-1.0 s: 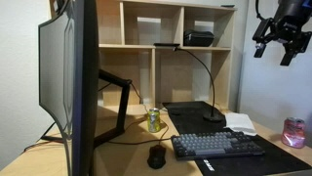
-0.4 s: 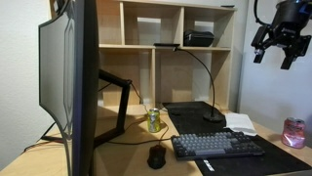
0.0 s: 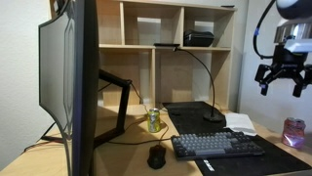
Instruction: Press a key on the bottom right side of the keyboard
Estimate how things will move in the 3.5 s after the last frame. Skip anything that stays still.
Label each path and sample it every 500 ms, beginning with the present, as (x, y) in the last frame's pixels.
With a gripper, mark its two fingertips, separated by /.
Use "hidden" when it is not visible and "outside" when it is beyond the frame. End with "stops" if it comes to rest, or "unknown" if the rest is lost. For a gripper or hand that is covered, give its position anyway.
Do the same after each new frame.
black two-finger robot gripper: (264, 95)/(296, 96) (270, 114)/(303, 115) (280, 148)/(310, 152) (268, 146)/(304, 158) (259, 145)/(296, 161) (256, 147)/(294, 163) (255, 146)/(292, 162) (254, 146)/(290, 161)

